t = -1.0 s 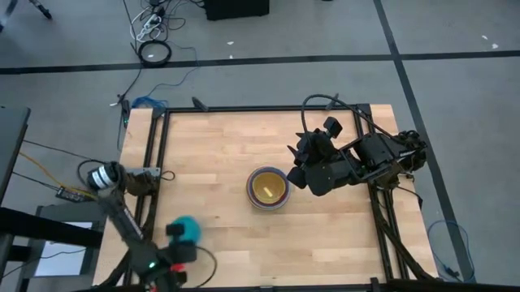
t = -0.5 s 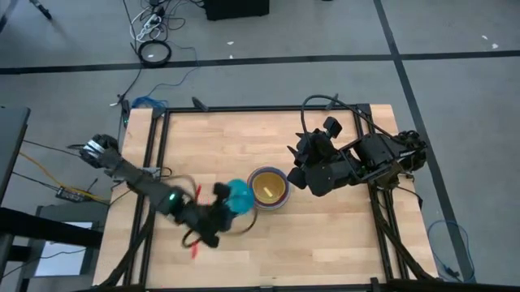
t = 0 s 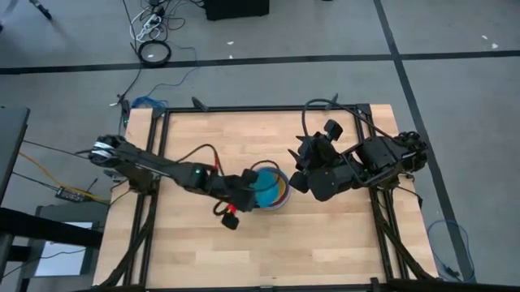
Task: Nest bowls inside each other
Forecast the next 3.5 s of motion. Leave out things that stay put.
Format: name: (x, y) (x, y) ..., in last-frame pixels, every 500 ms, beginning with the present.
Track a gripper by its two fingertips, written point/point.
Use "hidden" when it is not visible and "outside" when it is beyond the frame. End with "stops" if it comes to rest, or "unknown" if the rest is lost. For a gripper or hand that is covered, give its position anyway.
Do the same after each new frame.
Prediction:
robot's left gripper: (259, 205)/(259, 205) (263, 198)/(262, 202) (237, 171)/(237, 187) (168, 136)/(169, 151) (164, 143)/(161, 158) (179, 154)/(178, 169) (194, 167)/(194, 177) (194, 156)/(196, 164)
robot's right gripper: (289, 150)/(296, 139) (289, 151)/(296, 140) (290, 153)/(297, 142) (347, 161)/(353, 148) (346, 168)/(349, 159) (339, 157)/(343, 151) (333, 168)/(338, 163) (332, 209)/(336, 206)

